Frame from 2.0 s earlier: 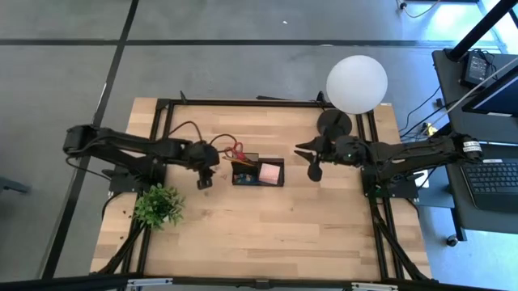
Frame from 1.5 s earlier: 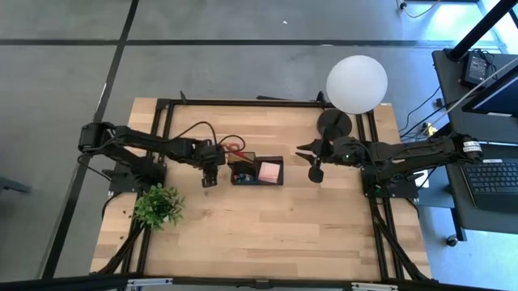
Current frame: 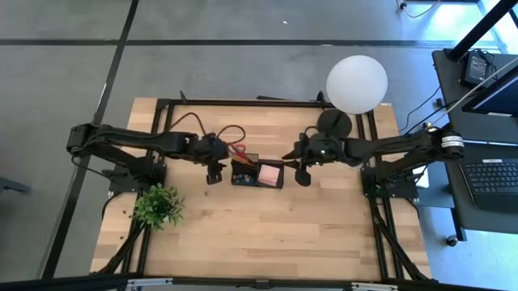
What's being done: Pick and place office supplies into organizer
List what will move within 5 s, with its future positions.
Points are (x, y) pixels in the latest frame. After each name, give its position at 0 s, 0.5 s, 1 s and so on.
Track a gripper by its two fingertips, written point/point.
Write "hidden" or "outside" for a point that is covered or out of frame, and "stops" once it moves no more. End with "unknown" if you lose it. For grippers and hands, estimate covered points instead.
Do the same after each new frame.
black desk organizer: (257, 171) (257, 171) (257, 171) (257, 171) (257, 170) (258, 169) (265, 173) (273, 175) (280, 176) (286, 176) (286, 176)
red-handled scissors: (240, 154) (240, 154) (240, 154) (240, 154) (240, 151) (241, 150) (246, 155) (254, 158) (261, 162) (265, 165) (265, 165)
robot's right gripper: (282, 164)/(282, 159) (273, 161)/(275, 148) (272, 169)/(273, 158) (273, 166)/(273, 160) (274, 160)/(274, 160) (275, 161)/(275, 161) (283, 165)/(283, 165) (295, 168)/(295, 168) (298, 170)/(297, 167) (297, 171)/(296, 165) (296, 168)/(296, 157)

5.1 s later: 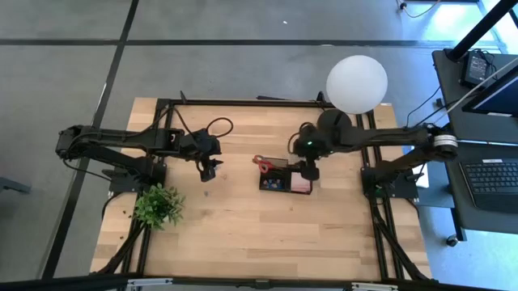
robot's left gripper: (221, 154)/(223, 162) (221, 153)/(222, 161) (224, 169)/(222, 177) (226, 173)/(225, 181) (227, 175)/(226, 182) (225, 176)/(224, 181) (225, 177)/(224, 180) (225, 178)/(225, 181) (248, 175)/(247, 178) (256, 177)/(255, 180) (268, 182)/(266, 185)
robot's right gripper: (296, 165)/(296, 154) (301, 145)/(303, 134) (308, 143)/(310, 133) stops

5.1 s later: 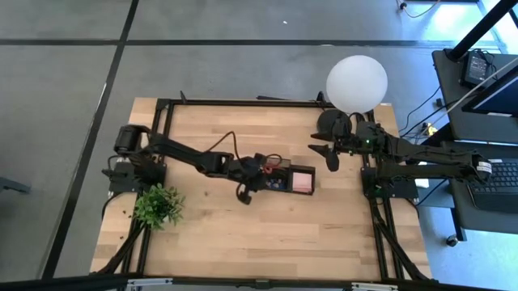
robot's left gripper: (270, 183)/(269, 186) (271, 181)/(270, 184) (272, 181)/(271, 185) (271, 179)/(270, 183) (252, 176)/(251, 183) (221, 182)/(222, 189) (209, 186)/(210, 193) (205, 189)/(207, 196) stops

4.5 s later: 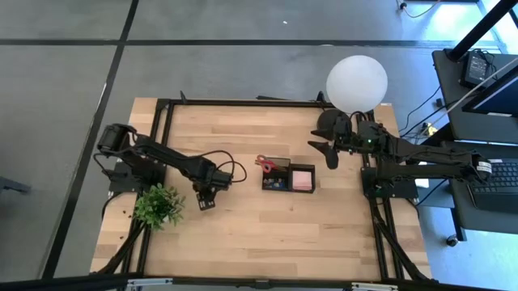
robot's left gripper: (204, 190)/(206, 196) (205, 191)/(206, 197) (204, 191)/(206, 197) (202, 191)/(205, 197) (200, 192)/(203, 198) (201, 195)/(204, 200) (199, 195)/(203, 201) (199, 196)/(203, 200) (201, 195)/(202, 198) (206, 193)/(207, 196) (222, 184)/(223, 188)

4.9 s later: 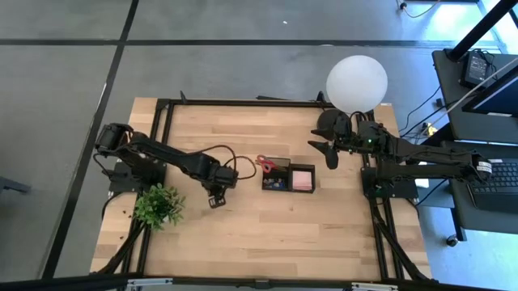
robot's left gripper: (217, 187)/(218, 191) (246, 179)/(246, 183) (264, 182)/(263, 185) (271, 180)/(271, 184) (272, 179)/(271, 182) (271, 177)/(271, 182) (271, 177)/(270, 181) (255, 175)/(256, 180) (227, 175)/(229, 182) (219, 160)/(220, 167) (215, 161)/(216, 167)

